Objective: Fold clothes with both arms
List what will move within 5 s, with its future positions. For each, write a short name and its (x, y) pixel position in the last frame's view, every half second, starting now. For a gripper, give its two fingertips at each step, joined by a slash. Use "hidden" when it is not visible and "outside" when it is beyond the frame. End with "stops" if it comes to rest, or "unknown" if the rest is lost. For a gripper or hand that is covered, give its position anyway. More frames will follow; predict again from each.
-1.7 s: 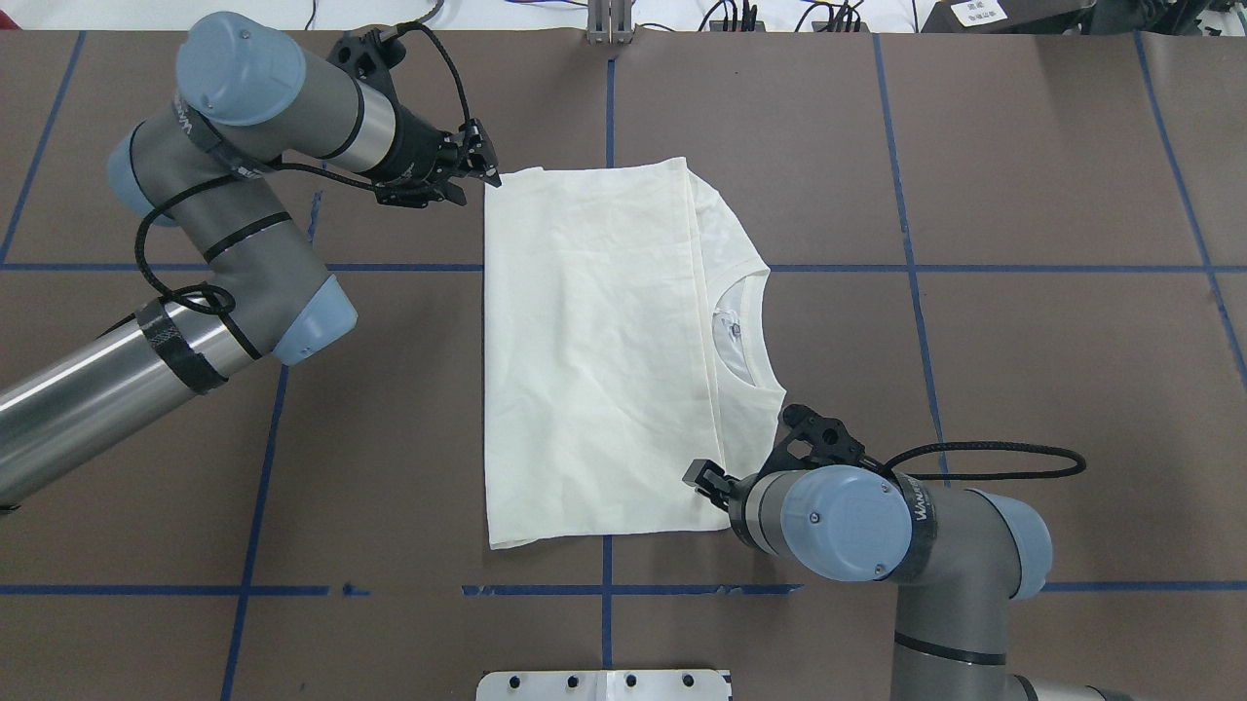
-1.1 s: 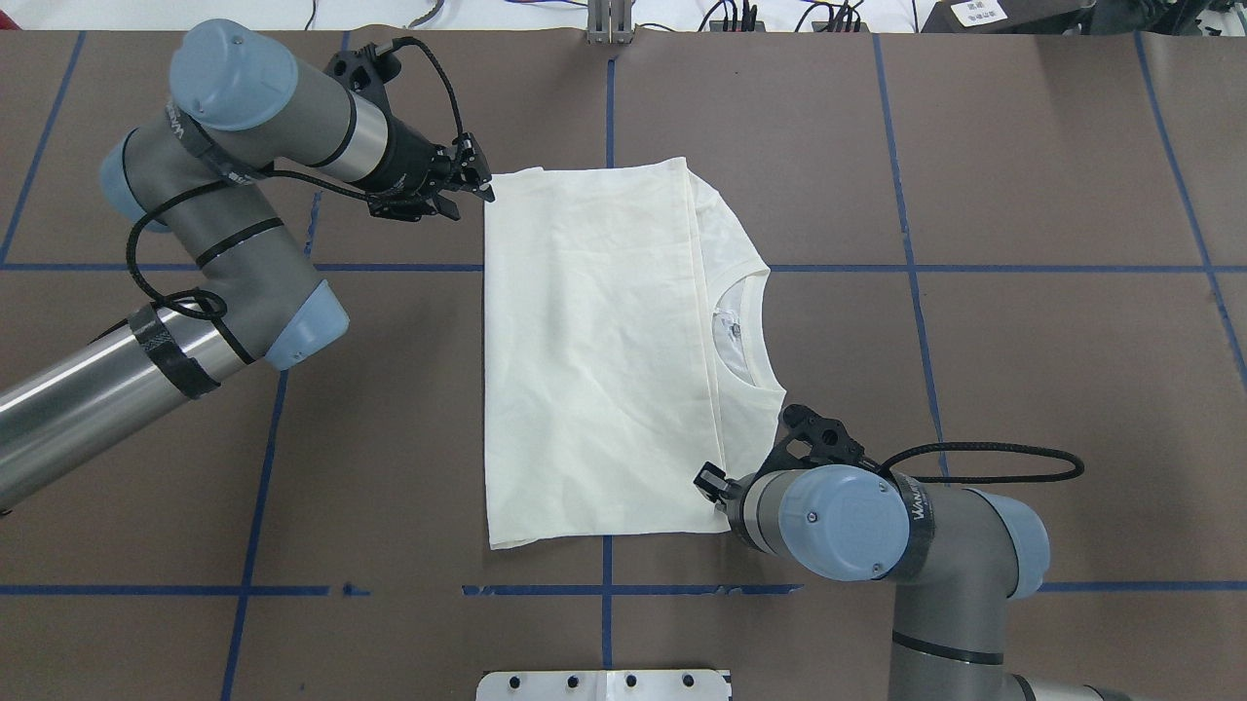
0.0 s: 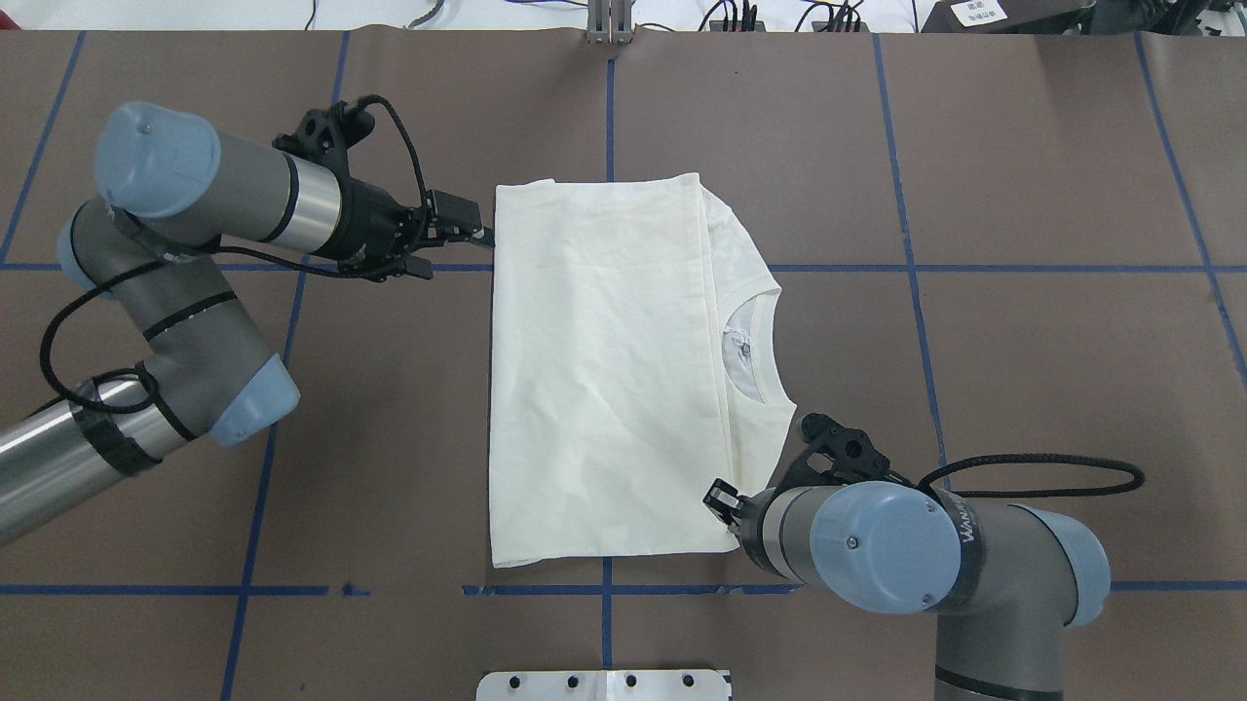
white t-shirt: (631, 370) (634, 376) (635, 380) (635, 380) (635, 380) (635, 387) (633, 397) (626, 362) (636, 345) (636, 326) (626, 311)
robot's left gripper: (436, 269)/(492, 242) (461, 441)/(521, 408) (481, 532)/(532, 499) (490, 557)/(529, 531) (498, 567)/(522, 552) (503, 568)/(505, 567) (507, 586)/(508, 584) (501, 473)/(503, 472) (500, 357)/(501, 356) (498, 315)/(499, 314) (496, 265)/(498, 264)
robot's right gripper: (737, 523)/(737, 523) (741, 537)/(741, 537) (741, 538)/(741, 538) (740, 538)/(740, 538) (740, 538)/(740, 538) (740, 539)/(740, 539) (755, 546)/(756, 546) (747, 413)/(747, 413) (730, 298)/(731, 299) (712, 260)/(713, 261) (698, 243)/(698, 243)

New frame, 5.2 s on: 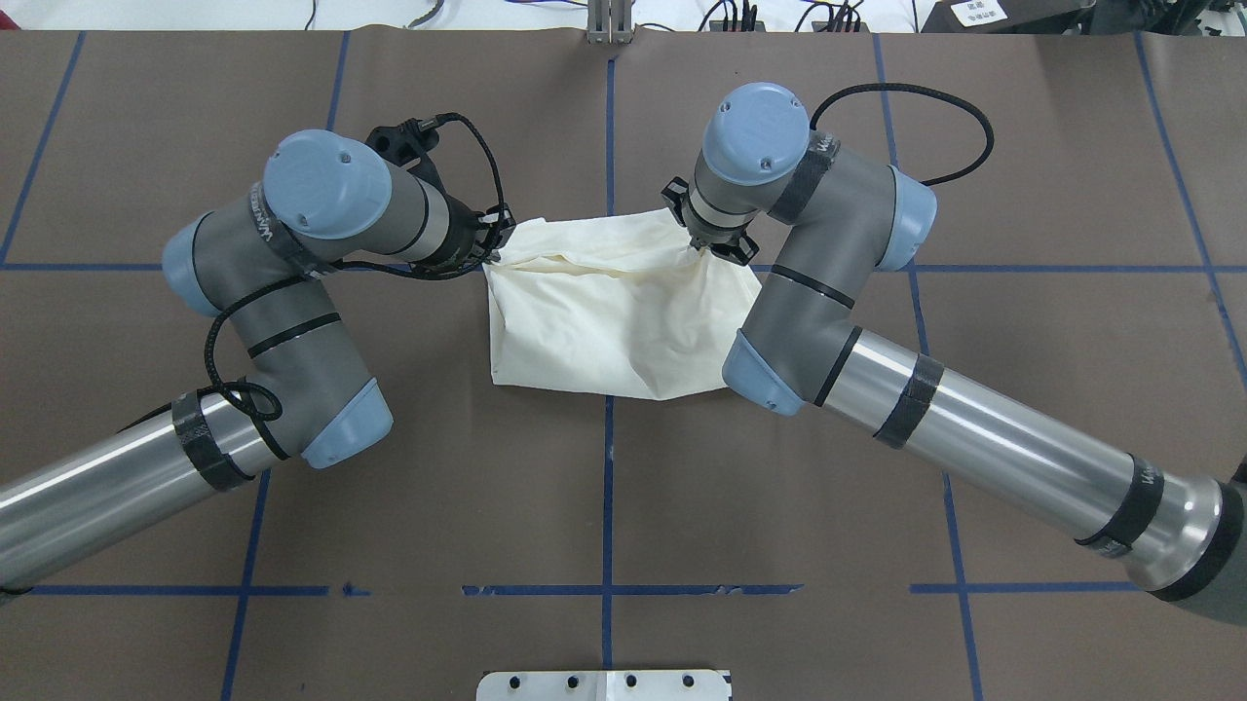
robot's left gripper: (494, 255)/(495, 254) (484, 228)/(485, 227) (458, 197)/(482, 186) (465, 239)/(465, 238) (493, 302)/(493, 302) (505, 341)/(506, 341) (505, 378)/(505, 378) (485, 399)/(486, 399) (513, 377)/(513, 377) (523, 357)/(523, 357) (506, 358)/(506, 358)
robot's right gripper: (699, 243)/(699, 243) (697, 239)/(697, 239) (703, 237)/(704, 238) (706, 236)/(706, 236) (707, 234)/(707, 234) (708, 234)/(708, 234) (709, 233)/(709, 233) (712, 229)/(712, 230) stops

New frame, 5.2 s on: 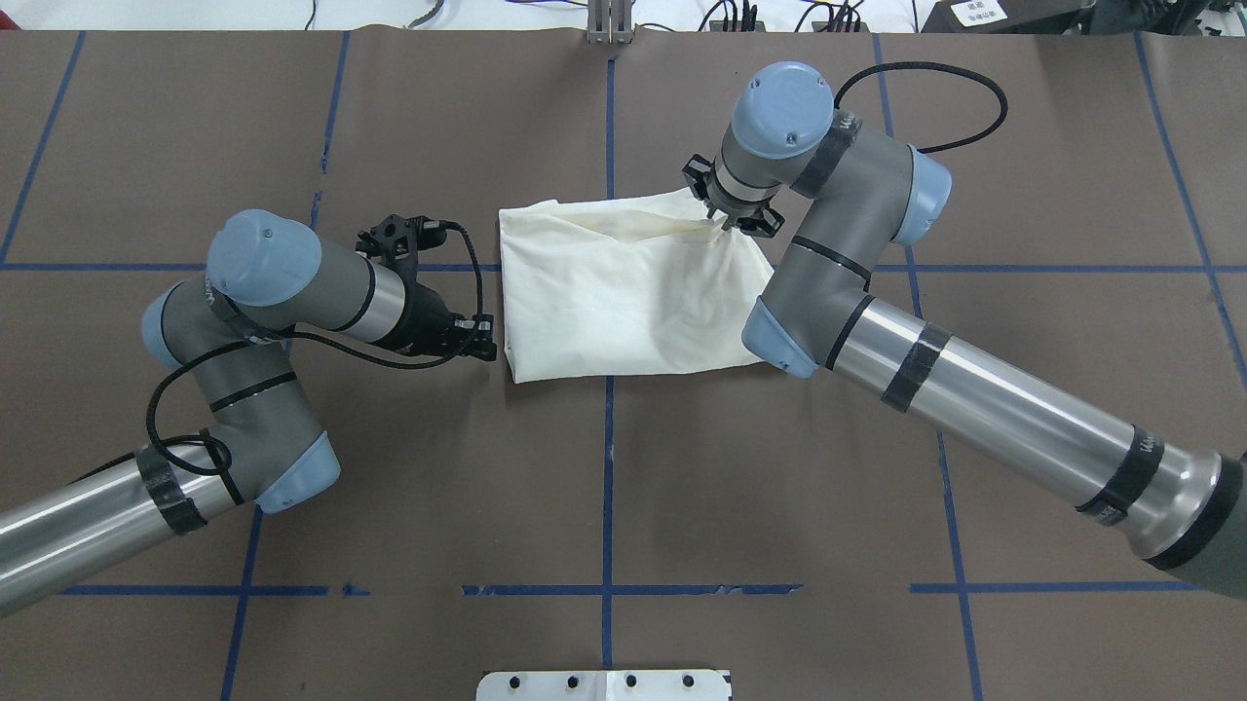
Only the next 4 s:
robot's left gripper: (496, 353)/(496, 353) (439, 299)/(439, 299) (268, 244)/(268, 244) (3, 161)/(13, 165) outside outside outside stops
robot's right gripper: (719, 216)/(728, 222) (773, 168)/(828, 202) (965, 153)/(1031, 180) (1171, 146)/(1244, 158) outside outside stops

